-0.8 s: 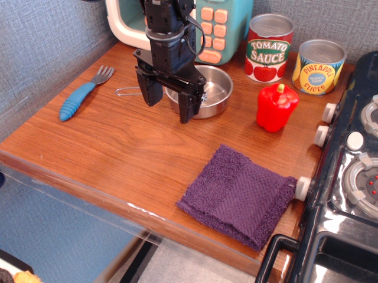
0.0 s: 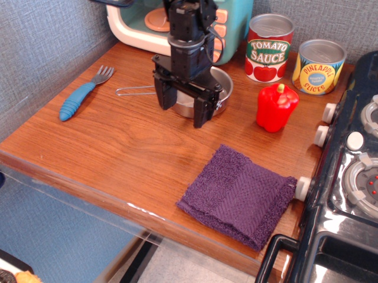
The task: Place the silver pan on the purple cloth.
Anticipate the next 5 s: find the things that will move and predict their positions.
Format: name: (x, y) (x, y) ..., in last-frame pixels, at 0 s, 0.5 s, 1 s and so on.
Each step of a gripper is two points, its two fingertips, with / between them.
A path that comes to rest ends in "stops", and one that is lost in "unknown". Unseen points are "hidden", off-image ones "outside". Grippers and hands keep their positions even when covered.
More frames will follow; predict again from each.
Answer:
silver pan: (197, 92) (197, 92) (197, 92) (191, 87) (184, 85) (189, 81) (199, 132) (221, 167) (230, 169) (237, 172) (239, 173)
black robot gripper: (166, 108)/(198, 126) (193, 92)/(225, 107) (206, 93)/(237, 103) (208, 97)/(227, 106) (208, 97)/(218, 104) (219, 93)/(229, 99) (234, 149)/(245, 155) (256, 185)/(269, 191) (263, 190)/(275, 197) (266, 193)/(281, 200) (262, 194)/(288, 203)

